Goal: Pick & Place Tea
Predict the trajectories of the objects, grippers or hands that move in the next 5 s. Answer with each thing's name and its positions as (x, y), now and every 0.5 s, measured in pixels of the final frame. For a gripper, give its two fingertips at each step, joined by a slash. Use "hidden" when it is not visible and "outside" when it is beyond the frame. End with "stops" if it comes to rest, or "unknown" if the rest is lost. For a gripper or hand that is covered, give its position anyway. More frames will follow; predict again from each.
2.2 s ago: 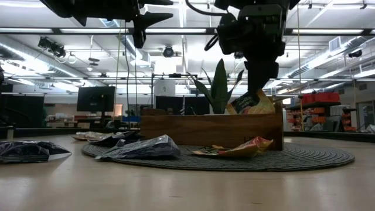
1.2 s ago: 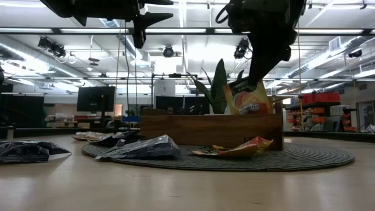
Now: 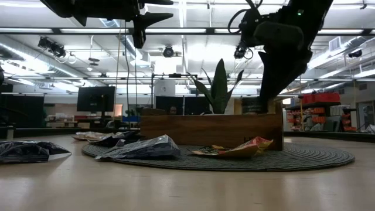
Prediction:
yellow mango tea packet 2: (234, 148) (234, 148) (234, 148) (234, 148) (234, 148) (234, 148) (236, 146) (221, 117) (203, 61) (200, 28) (197, 14)
robot's left gripper: (172, 15)/(172, 4) (172, 15)/(172, 3) (172, 13)/(171, 1) (169, 4)/outside (168, 2)/outside (168, 2)/outside (168, 3)/outside (168, 3)/outside (166, 0)/outside (167, 3)/outside (167, 6)/outside
robot's right gripper: (261, 103)/(264, 103) (262, 38)/(268, 55) (270, 7)/(282, 37) (250, 110)/(281, 136) (248, 128)/(277, 149) (240, 129)/(267, 149) (251, 142)/(266, 152) (244, 134)/(244, 134) (220, 66)/(220, 66) (229, 23)/(229, 23) (215, 16)/(215, 16)

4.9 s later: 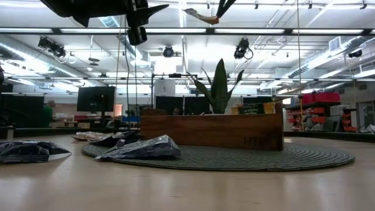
yellow mango tea packet 2: (201, 16) (182, 8) (176, 6) (168, 10) (156, 12) (158, 10) (156, 15) (155, 15) (155, 13) (155, 9) (158, 5)
robot's left gripper: (167, 5)/outside (169, 10)/outside (168, 7)/outside (162, 1)/(162, 1) (138, 12)/(138, 12) (140, 13)/(140, 13) (139, 14)/(139, 14) (136, 18)/(136, 18) (136, 17)/(136, 17) (136, 16)/(136, 16) (139, 13)/(138, 9)
robot's right gripper: (218, 17)/(218, 17) (200, 10)/(200, 10) (194, 8)/(194, 8) outside/(195, 1) outside outside outside/(156, 12) outside/(158, 11) outside/(158, 14) outside/(156, 7) (156, 2)/(156, 2)

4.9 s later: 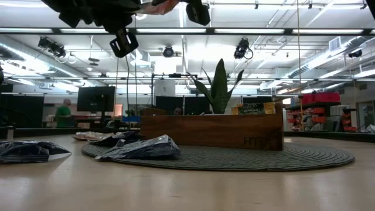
yellow mango tea packet 2: (157, 5) (163, 2) (179, 1) (193, 0) hidden (200, 30) (232, 64) (249, 85) (253, 99) (255, 113) (255, 115)
robot's left gripper: (138, 11)/(137, 10) (147, 16)/outside outside outside outside outside outside outside stops
robot's right gripper: (155, 5)/(155, 5) outside outside outside outside (195, 14)/(195, 14) (241, 49)/(241, 49) (253, 70)/(253, 70) (254, 77)/(254, 77) (251, 83)/(254, 86) (247, 63)/(253, 78)

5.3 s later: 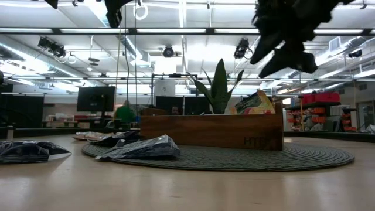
yellow mango tea packet 2: (255, 115) (255, 115) (254, 115) (253, 115) (250, 112) (247, 110) (248, 114) (251, 116) stops
robot's left gripper: outside outside outside outside (142, 0)/outside (142, 2)/outside (142, 6)/outside (142, 7)/outside (142, 8)/outside stops
robot's right gripper: (250, 65)/(259, 77) (253, 68)/(261, 80) (252, 90)/(261, 100) (249, 92)/(249, 92) (247, 85)/(247, 85) (257, 92)/(257, 92) (253, 89)/(253, 89) (257, 92)/(258, 93) (243, 51)/(249, 61) (226, 66)/(232, 75) (229, 99)/(233, 103)

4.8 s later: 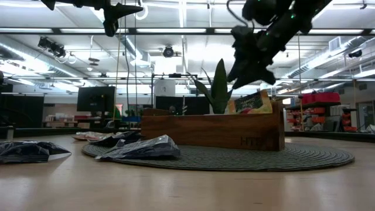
yellow mango tea packet 3: hidden hidden hidden hidden hidden hidden (185, 60) (172, 35) (159, 10) (155, 4) (156, 7)
robot's left gripper: (142, 10)/outside (142, 11)/outside (141, 15)/outside (141, 15)/outside (141, 15)/outside (141, 15)/outside (142, 11)/(140, 1) (142, 13)/(138, 7) (140, 12)/(135, 5) (145, 21)/(140, 13) (145, 16)/(140, 8)
robot's right gripper: (227, 82)/(232, 88) (230, 121)/(232, 123) (224, 126)/(227, 126) (228, 139)/(230, 138) (229, 140)/(230, 139) (222, 123)/(222, 123) (200, 58)/(200, 58) (186, 10)/(186, 10) (174, 0)/(174, 0) outside outside

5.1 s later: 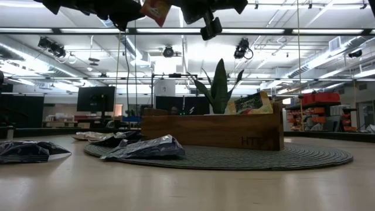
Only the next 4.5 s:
yellow mango tea packet 3: (156, 8) (156, 7) (157, 6) (158, 5) (158, 4) (156, 0) (162, 1) (193, 9) (224, 26) (236, 60)
robot's left gripper: (145, 15)/(141, 9) (145, 7)/(144, 7) (139, 10)/(139, 10) (139, 6)/(139, 6) (140, 6)/(140, 6) outside outside (147, 10)/(146, 0) (150, 3)/outside (150, 3)/outside
robot's right gripper: outside (170, 0)/(170, 0) outside outside outside outside outside (209, 2)/(209, 2) (234, 14)/(234, 14) (244, 45)/(244, 45)

